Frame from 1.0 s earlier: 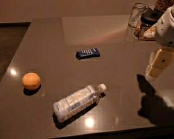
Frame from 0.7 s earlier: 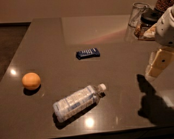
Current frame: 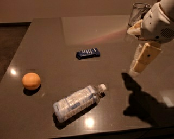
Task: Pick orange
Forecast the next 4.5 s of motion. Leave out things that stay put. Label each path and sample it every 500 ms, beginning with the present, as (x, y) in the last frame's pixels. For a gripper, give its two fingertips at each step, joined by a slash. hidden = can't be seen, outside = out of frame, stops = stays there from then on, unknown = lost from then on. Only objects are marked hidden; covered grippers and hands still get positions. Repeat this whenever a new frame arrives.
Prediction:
orange: (31, 81) (31, 81) (31, 81) (31, 81) (31, 81) (31, 81) (31, 81) (33, 73) (36, 65) (37, 57)
robot gripper: (132, 74)/(128, 32) (109, 74)/(103, 31) (81, 82)/(76, 39) (54, 90)/(51, 49) (37, 95)/(37, 55) (28, 98)/(31, 60) (30, 97)/(33, 65) (34, 86)/(35, 63) (38, 75)/(38, 61) (39, 67)/(39, 53)

